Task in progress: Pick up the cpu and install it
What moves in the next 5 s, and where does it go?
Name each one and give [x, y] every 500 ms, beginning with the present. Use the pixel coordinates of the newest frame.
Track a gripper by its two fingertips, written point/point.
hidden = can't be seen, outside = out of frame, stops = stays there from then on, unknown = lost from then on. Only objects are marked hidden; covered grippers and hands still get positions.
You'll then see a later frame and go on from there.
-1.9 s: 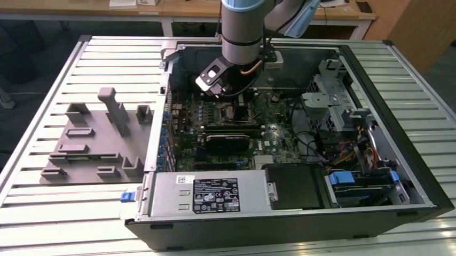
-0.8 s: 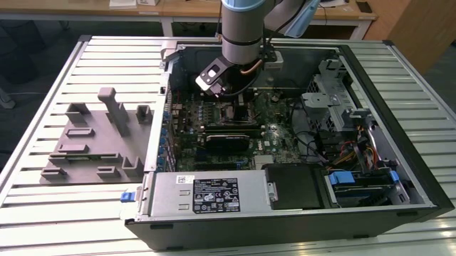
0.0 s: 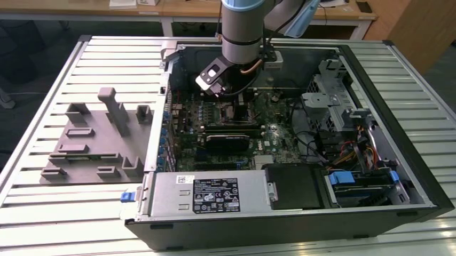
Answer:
gripper: [237, 120]/[236, 108] [237, 120]/[236, 108] [237, 121]/[236, 108] [237, 121]/[236, 107] [237, 120]/[236, 106] [238, 117]/[236, 103] [238, 116]/[236, 102] [238, 116]/[236, 102] [237, 113]/[236, 106] [237, 111]/[237, 108] [237, 109]/[237, 109]

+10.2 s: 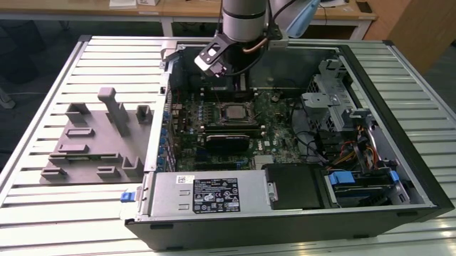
gripper: [238, 102]/[238, 102] [239, 98]/[239, 97] [239, 96]/[239, 96] [239, 96]/[239, 96] [239, 96]/[239, 96] [240, 95]/[240, 95] [240, 93]/[240, 93] [240, 92]/[240, 92] [242, 92]/[242, 92] [246, 92]/[246, 92] [251, 92]/[251, 92]

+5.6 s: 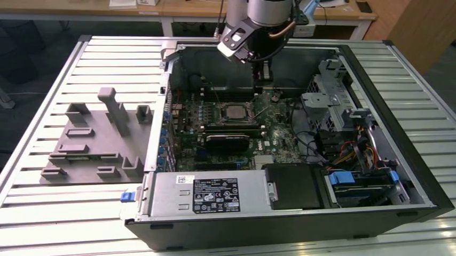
gripper: [257, 92]/[257, 92] [262, 92]/[262, 92] [266, 92]/[266, 92] [268, 92]/[268, 92] [269, 92]/[269, 92] [271, 93]/[271, 93] [273, 94]/[273, 94] [274, 95]/[274, 95] [274, 97]/[274, 97] stops

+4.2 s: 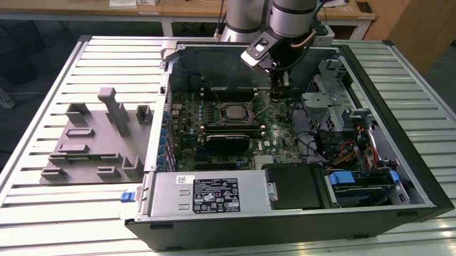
metal CPU socket retention plate: [260, 105] [260, 105] [260, 105] [260, 105] [259, 104] [257, 103] [255, 103] [251, 104] [246, 107] [242, 109] [237, 111]
gripper: [274, 98]/[274, 97] [274, 100]/[273, 99] [273, 100]/[273, 100] [273, 100]/[273, 100] [271, 100]/[271, 100] [269, 100]/[269, 100] [266, 100]/[266, 100] [263, 100]/[263, 100] [260, 100]/[260, 100] [257, 100]/[257, 100] [254, 100]/[254, 100]

